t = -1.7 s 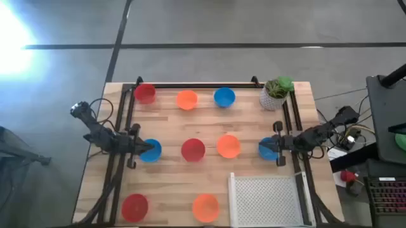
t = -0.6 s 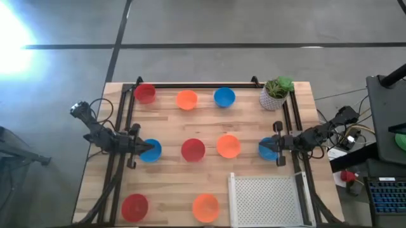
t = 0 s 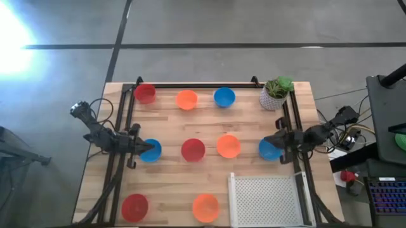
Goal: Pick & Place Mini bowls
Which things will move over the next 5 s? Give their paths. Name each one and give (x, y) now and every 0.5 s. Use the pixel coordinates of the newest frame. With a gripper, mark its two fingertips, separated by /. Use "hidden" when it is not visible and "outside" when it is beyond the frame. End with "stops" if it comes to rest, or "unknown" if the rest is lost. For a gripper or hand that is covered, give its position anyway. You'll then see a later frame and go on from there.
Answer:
robot's right gripper: (264, 138)/(264, 138) (273, 130)/(273, 130) (274, 125)/(274, 125) (270, 129)/(270, 129) (268, 136)/(268, 136) (263, 142)/(263, 141) (260, 142)/(264, 138) (265, 148)/(269, 145) (260, 153)/(264, 149) (259, 154)/(262, 151) (259, 153)/(259, 153)

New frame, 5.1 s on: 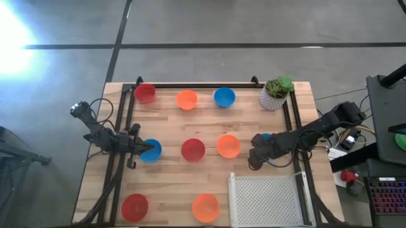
blue mini bowl: (266, 144) (262, 158) (272, 182) (281, 200) (286, 208) (287, 210) stops
robot's right gripper: (259, 153)/(259, 153) (258, 168)/(258, 168) (272, 200)/(272, 200) (282, 216)/(282, 216) (285, 224)/(285, 224) (285, 224)/(285, 224) (285, 225)/(285, 223) (285, 227)/(286, 221) (277, 212)/(277, 207) (258, 192)/(259, 189) (255, 163)/(256, 160)

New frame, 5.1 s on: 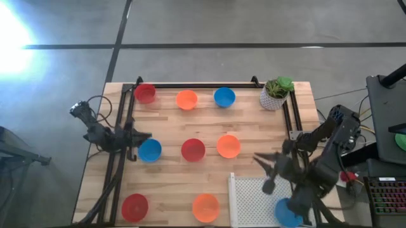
robot's left gripper: (152, 135)/(152, 135) (139, 109)/(139, 109) (132, 101)/(132, 101) (135, 103)/(135, 103) (147, 118)/(147, 118) (161, 121)/(161, 121) (162, 108)/(162, 108) (156, 97)/(159, 99) (149, 96)/(152, 97) stops
robot's right gripper: (253, 155)/(254, 152) (248, 127)/(250, 125) (247, 112)/(249, 111) (238, 113)/(240, 111) (231, 113)/(233, 111) stops

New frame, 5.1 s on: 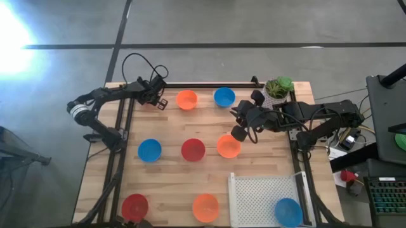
red mini bowl: (145, 94) (145, 94) (146, 94) (152, 92) (164, 96) (179, 103) (191, 108) (195, 110) (195, 110) (197, 110) (199, 111)
robot's left gripper: (151, 97)/(153, 99) (151, 99)/(154, 101) (153, 100)/(153, 100) (159, 100)/(159, 100) (171, 106)/(171, 106) (183, 113)/(183, 113) (192, 116)/(192, 116) (195, 117)/(195, 117) stops
robot's right gripper: (230, 112)/(232, 110) (230, 112)/(232, 110) (230, 112)/(232, 110) (231, 112)/(232, 110) (219, 118)/(220, 115) (214, 119)/(215, 116) (214, 119)/(215, 117) (211, 117)/(212, 114) (211, 115)/(212, 112) (210, 115)/(213, 108) (209, 112)/(213, 105)

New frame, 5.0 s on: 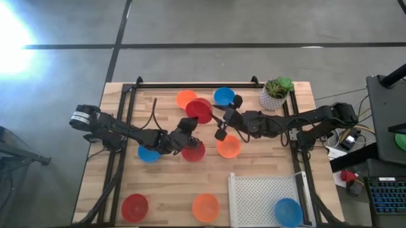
red mini bowl: (199, 111) (201, 110) (204, 110) (206, 111) (207, 111) (213, 109) (224, 115) (232, 146) (241, 166) (249, 185) (254, 200)
robot's left gripper: (197, 118)/(197, 118) (200, 119)/(200, 119) (201, 119)/(201, 119) (204, 122)/(204, 122) (205, 122)/(204, 123) (202, 124)/(202, 126) (190, 125)/(191, 127) (165, 113)/(167, 116) (156, 105)/(158, 109) stops
robot's right gripper: (209, 112)/(213, 105) (212, 107)/(216, 101) (213, 107)/(217, 102) (215, 104)/(215, 103) (214, 103)/(214, 103) (222, 95)/(222, 95) (231, 107)/(231, 107) (237, 142)/(237, 142) (251, 160)/(251, 160) (261, 180)/(261, 180) (265, 199)/(265, 199)

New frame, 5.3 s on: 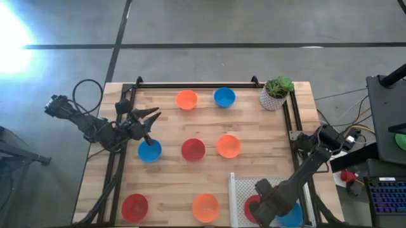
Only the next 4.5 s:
robot's left gripper: (158, 108)/(161, 112) (162, 113)/(164, 117) (162, 113)/(164, 117) (162, 113)/(164, 117) (162, 113)/(164, 117) (162, 113)/(164, 117) (161, 113)/(163, 117) (157, 111)/(159, 115) (161, 122)/(162, 126) (162, 128)/(162, 132)
robot's right gripper: (269, 204)/(269, 203) (267, 202)/(267, 202) (265, 204)/(267, 203) (266, 209)/(270, 206) (256, 191)/(259, 188) (255, 196)/(258, 195) (253, 194)/(255, 192) (248, 178)/(249, 176) (243, 160)/(244, 158) (237, 144)/(241, 141)

